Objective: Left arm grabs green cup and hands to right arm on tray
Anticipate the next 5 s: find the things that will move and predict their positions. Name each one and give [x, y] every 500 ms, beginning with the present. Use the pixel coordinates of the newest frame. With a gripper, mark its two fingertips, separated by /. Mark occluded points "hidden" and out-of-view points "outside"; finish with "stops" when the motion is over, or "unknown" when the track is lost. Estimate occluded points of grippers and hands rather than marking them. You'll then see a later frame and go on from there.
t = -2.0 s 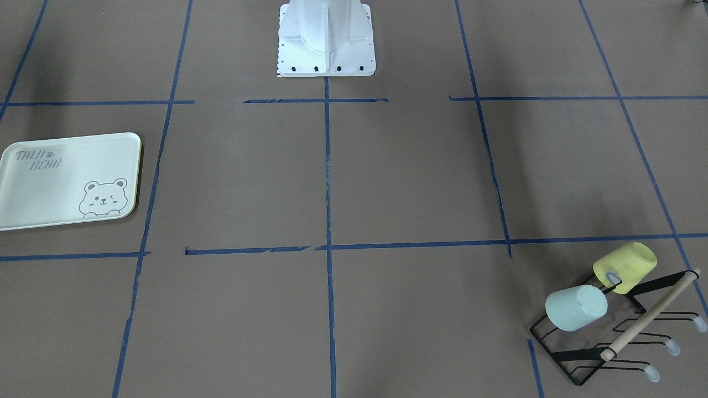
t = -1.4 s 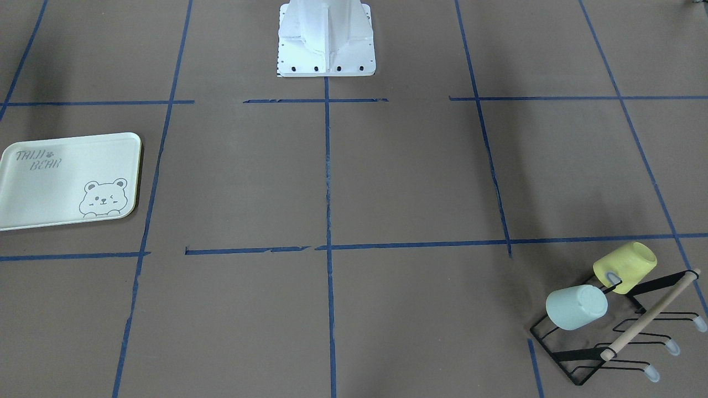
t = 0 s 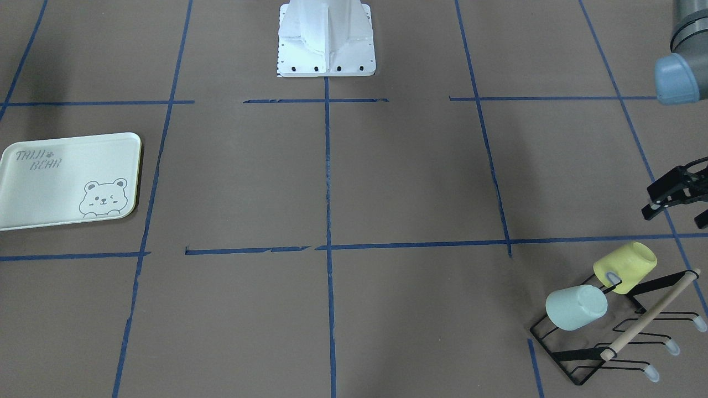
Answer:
pale green cup: [576, 307] [576, 307] [576, 307] [576, 307] [576, 307] [583, 310] [588, 312] [568, 291] [549, 270] [509, 237] [453, 193]
robot's left gripper: [699, 229]/[647, 220] [649, 271]/[593, 265] [634, 308]/[579, 304] [608, 310]/[557, 307] [608, 309]/[558, 307] [611, 310]/[564, 310] [615, 315]/[579, 315] [624, 293]/[587, 292] [578, 268]/[551, 272] [517, 233]/[497, 236] [433, 173]/[414, 172]
robot's right gripper: outside outside outside outside outside outside outside outside outside [30, 144]/outside [146, 141]/[125, 155]

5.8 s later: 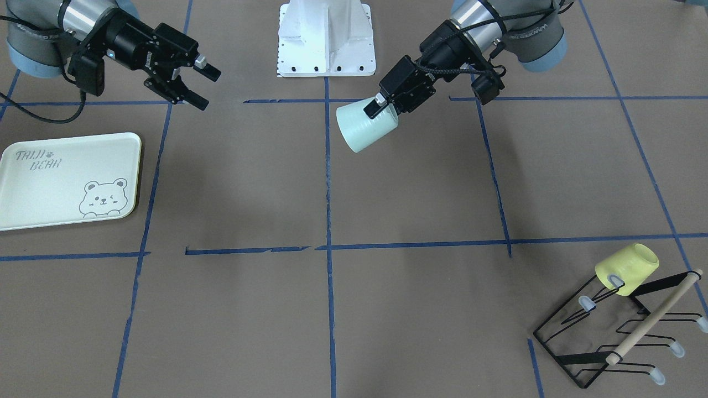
pale green cup: [366, 124] [343, 79] [325, 46] [322, 39] [319, 31] [316, 25] stops
robot's left gripper: [359, 103]/[349, 92] [339, 70]/[331, 56] [329, 58]/[321, 43] [325, 45]/[317, 30] [323, 42]/[314, 27] stops
robot's right gripper: [230, 55]/[228, 89] [252, 16]/[258, 56] outside/[279, 41] outside/[287, 41] outside/[289, 42] outside/[295, 42] outside/[307, 38] [314, 3]/[315, 31] [316, 10]/[317, 25] stops

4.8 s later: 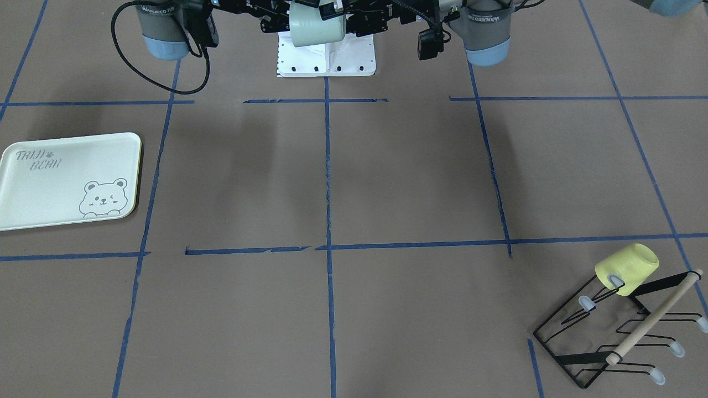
pale green cup: [317, 21] [317, 21] [317, 20] [317, 20] [313, 30] [300, 59] [268, 106] [197, 141] [115, 160] [48, 160] [39, 163]
robot's left gripper: [323, 38]/[314, 22] [324, 38]/[315, 22] [324, 37]/[316, 21] [330, 42]/[319, 19] [346, 74]/[334, 54] [398, 165]/[381, 157] [481, 199]/[451, 198] [588, 200]/[550, 197] [703, 183]/[654, 177] outside outside
robot's right gripper: [314, 8]/[315, 24] [313, 7]/[314, 22] [313, 13]/[314, 18] [314, 13]/[314, 16] [312, 18]/[312, 20] [300, 51]/[299, 53] [262, 117]/[261, 118] [200, 155]/[198, 155] [132, 164]/[130, 164] [70, 159]/[68, 159] [47, 151]/[45, 152]

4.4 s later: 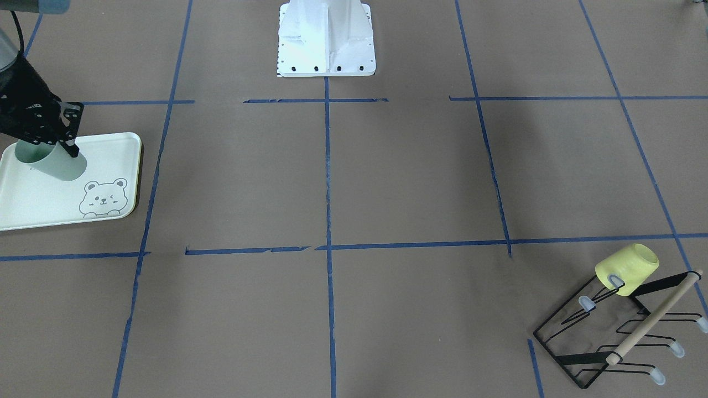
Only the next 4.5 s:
pale green cup: [51, 159] [41, 162] [32, 165] [26, 167] [35, 167] [43, 168] stops
robot's right gripper: [84, 161]/[82, 162] [51, 153]/[49, 153] [42, 158]/[40, 158] [57, 175]/[56, 175] [75, 176]/[71, 176] [83, 168]/[57, 171] [13, 145]/outside outside outside outside

